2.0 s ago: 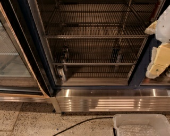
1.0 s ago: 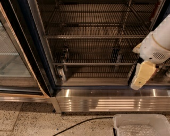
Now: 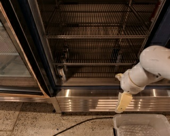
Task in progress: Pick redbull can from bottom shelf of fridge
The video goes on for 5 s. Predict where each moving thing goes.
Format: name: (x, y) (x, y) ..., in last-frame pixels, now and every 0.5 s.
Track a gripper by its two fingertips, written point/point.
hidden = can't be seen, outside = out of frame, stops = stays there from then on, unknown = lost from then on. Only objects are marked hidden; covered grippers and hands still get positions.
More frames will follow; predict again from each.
gripper with yellow fingers: (117, 112)/(115, 76) (115, 115)/(113, 80) (110, 112)/(109, 79) (103, 109)/(104, 77) (98, 106)/(99, 76) (94, 104)/(96, 75) (92, 104)/(96, 75) (86, 101)/(92, 74) (83, 97)/(90, 71) (79, 93)/(87, 69) (79, 91)/(87, 68)

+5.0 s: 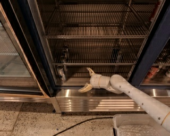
gripper with yellow fingers: (79, 91)/(87, 68) (76, 89)/(86, 67) (72, 87)/(84, 67) (70, 84)/(81, 65) (68, 82)/(78, 65) (66, 81)/(75, 65) (65, 79)/(71, 65) (63, 78)/(69, 66) (61, 77)/(66, 66) (59, 77)/(63, 65) (58, 78)/(63, 65)

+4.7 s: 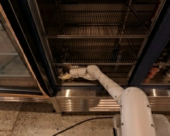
silver Red Bull can: (61, 71) (61, 71) (61, 71) (61, 71) (61, 71) (61, 71) (61, 71) (60, 71) (60, 71) (62, 72) (64, 72)
gripper with yellow fingers: (58, 77)/(63, 65) (59, 78)/(63, 66) (58, 80)/(64, 65) (58, 80)/(64, 64) (58, 78)/(62, 66) (57, 77)/(61, 65) (57, 76)/(60, 66) (57, 75)/(60, 67) (57, 75)/(59, 67) (58, 76)/(61, 68) (60, 76)/(63, 68)

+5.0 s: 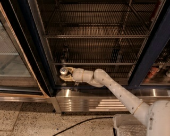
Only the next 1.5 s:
silver Red Bull can: (64, 72) (72, 71) (80, 70) (85, 70)
gripper with yellow fingers: (60, 76)/(63, 68) (67, 75)/(71, 67) (74, 74)/(78, 65) (78, 74)/(83, 64)

